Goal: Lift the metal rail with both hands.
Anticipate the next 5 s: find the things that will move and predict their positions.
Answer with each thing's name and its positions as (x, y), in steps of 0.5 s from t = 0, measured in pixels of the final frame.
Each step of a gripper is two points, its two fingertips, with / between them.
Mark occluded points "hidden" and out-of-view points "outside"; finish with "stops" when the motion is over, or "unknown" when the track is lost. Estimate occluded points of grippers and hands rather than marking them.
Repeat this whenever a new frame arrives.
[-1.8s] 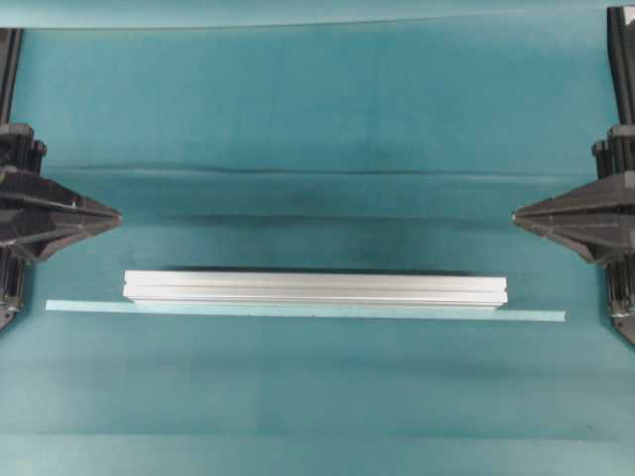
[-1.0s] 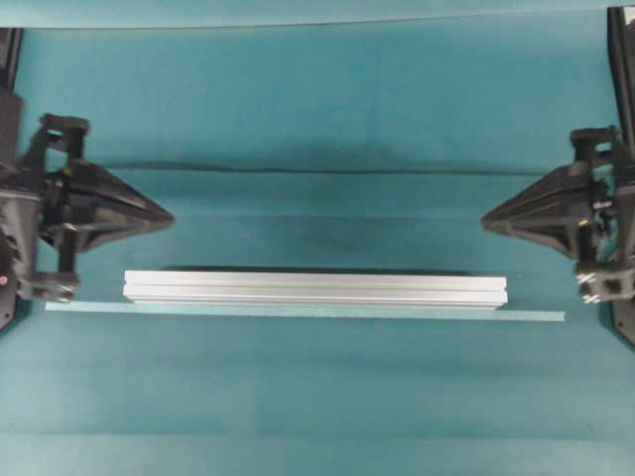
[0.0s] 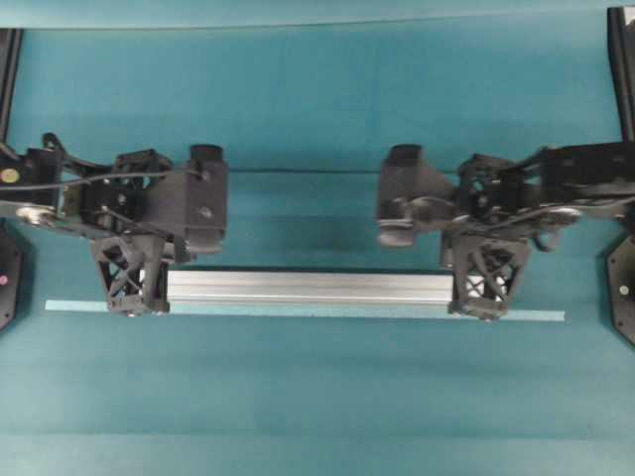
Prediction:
silver metal rail: (316, 289) (316, 289) (316, 289) (316, 289) (316, 289) (316, 289) (316, 289) (316, 289) (313, 286) (314, 275) (319, 263)
robot's left gripper: (209, 258)/(209, 258) (215, 263)/(215, 263) (228, 236)/(220, 302) (242, 247)/(234, 310) (249, 255)/(241, 316) (253, 263)/(246, 321) (253, 268)/(247, 317) (250, 286)/(247, 307) (247, 282)/(244, 304) (243, 269)/(239, 292) (243, 254)/(240, 280)
robot's right gripper: (438, 268)/(438, 265) (421, 277)/(421, 274) (415, 308)/(416, 249) (396, 316)/(396, 254) (390, 321)/(390, 260) (393, 324)/(393, 265) (392, 320)/(393, 270) (393, 310)/(393, 285) (392, 309)/(392, 284) (400, 300)/(400, 273) (413, 287)/(413, 258)

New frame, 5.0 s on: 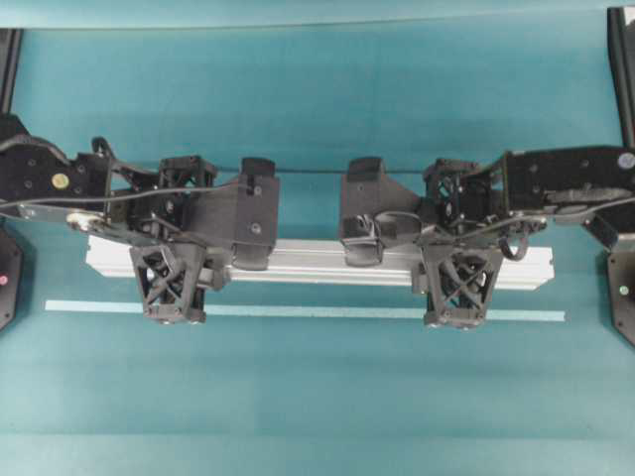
silver metal rail: (319, 263) (320, 235) (321, 222) (322, 209) (323, 199) (330, 219) (324, 249) (315, 266) (313, 278) (316, 284) (316, 287)
robot's left gripper: (243, 254)/(240, 279) (244, 229)/(240, 258) (236, 205)/(232, 237) (237, 189)/(234, 223) (237, 189)/(234, 223) (239, 204)/(235, 237) (241, 247)/(238, 273) (236, 257)/(234, 281) (241, 271)/(240, 293) (246, 277)/(245, 300) (247, 281)/(246, 303)
robot's right gripper: (413, 287)/(413, 258) (426, 265)/(426, 234) (437, 243)/(437, 208) (437, 240)/(437, 202) (438, 237)/(438, 199) (441, 245)/(441, 209) (419, 273)/(418, 243) (403, 288)/(402, 261) (395, 301)/(395, 275) (396, 306)/(396, 281) (395, 308)/(394, 283)

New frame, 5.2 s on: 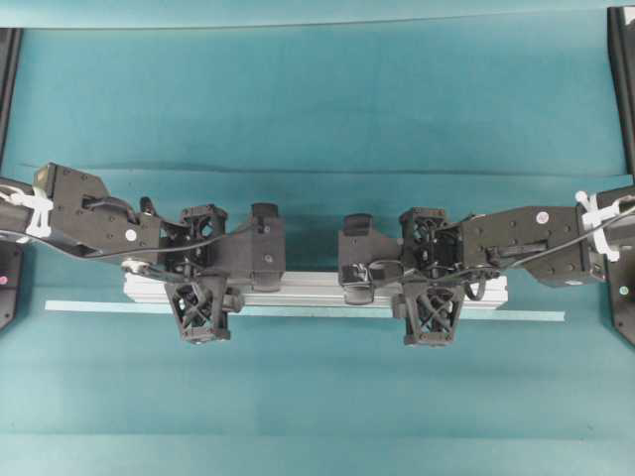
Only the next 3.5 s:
robot's left gripper: (247, 282)/(246, 303) (247, 282)/(246, 304) (248, 283)/(247, 305) (249, 286)/(248, 307) (247, 270)/(244, 329) (250, 259)/(247, 321) (241, 238)/(236, 307) (224, 217)/(217, 292)
robot's right gripper: (395, 309)/(395, 284) (392, 309)/(392, 285) (390, 310)/(390, 285) (389, 319)/(394, 264) (388, 321)/(393, 267) (382, 317)/(387, 259) (386, 289)/(390, 223) (408, 250)/(415, 181)

